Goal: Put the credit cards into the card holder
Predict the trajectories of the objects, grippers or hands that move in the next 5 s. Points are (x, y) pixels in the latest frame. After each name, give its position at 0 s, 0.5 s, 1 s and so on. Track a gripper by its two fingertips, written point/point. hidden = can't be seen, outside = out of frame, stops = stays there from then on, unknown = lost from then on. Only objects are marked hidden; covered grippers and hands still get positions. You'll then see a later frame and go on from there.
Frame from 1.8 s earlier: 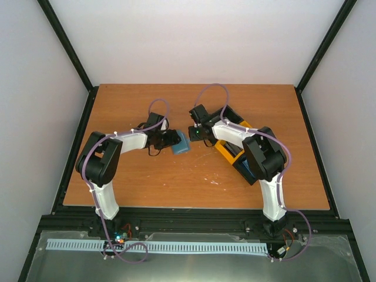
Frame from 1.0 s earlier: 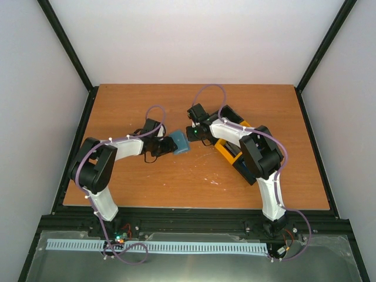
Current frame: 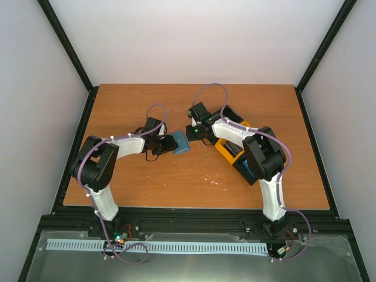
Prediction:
robot's left gripper: (168, 150)/(177, 147) (169, 148)/(176, 145) (170, 147)/(176, 145) (170, 147)/(176, 145) (170, 147)/(176, 145) (170, 147)/(176, 145) (170, 147)/(176, 145) (170, 147)/(176, 145) (167, 147)/(173, 145) (160, 144)/(167, 139) (161, 139)/(168, 134)
robot's right gripper: (190, 136)/(190, 136) (182, 137)/(182, 137) (180, 140)/(181, 140) (177, 140)/(180, 140) (177, 140)/(180, 139) (179, 140)/(180, 140) (179, 140)/(179, 140) (178, 139)/(179, 139) (177, 138)/(178, 138) stops

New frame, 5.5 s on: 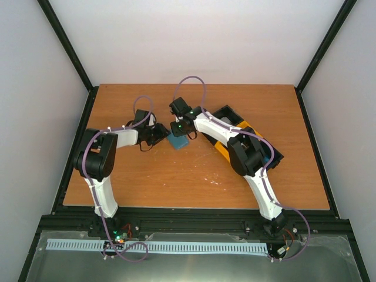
robot's right gripper: (177, 131)/(180, 131) (176, 135)/(178, 135) (176, 135)/(178, 135) (180, 135)/(183, 135) (178, 137)/(183, 136) (177, 140)/(184, 137) (180, 137)/(183, 136) (180, 135)/(180, 135) (179, 136)/(179, 136) (178, 137)/(179, 136) (182, 134)/(183, 134)

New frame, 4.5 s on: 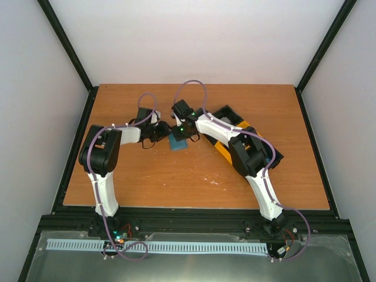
robot's left gripper: (168, 136)/(174, 132) (168, 138)/(174, 134) (168, 144)/(174, 140) (170, 143)/(175, 139) stops

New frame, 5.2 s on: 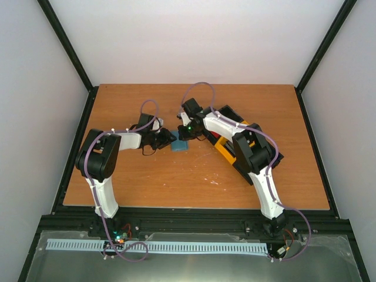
robot's right gripper: (180, 139)/(181, 139) (179, 139)/(180, 138) (179, 136)/(181, 136) (179, 137)/(180, 136) (179, 138)/(180, 138) (176, 136)/(179, 136) (177, 135)/(180, 134) (180, 132)/(181, 131) (180, 134)/(182, 134) stops

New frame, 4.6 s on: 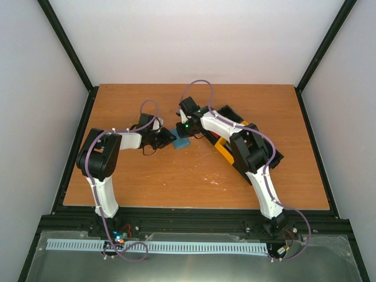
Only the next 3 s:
robot's left gripper: (171, 142)/(175, 139) (171, 142)/(175, 140) (172, 142)/(175, 140) (170, 141)/(174, 139) (155, 135)/(166, 129) (127, 126)/(146, 122) (112, 127)/(132, 123)
robot's right gripper: (179, 136)/(180, 135) (179, 135)/(180, 135) (179, 136)/(179, 135) (177, 135)/(180, 134) (198, 123)/(211, 120) (243, 128)/(270, 128) (265, 129)/(293, 132)

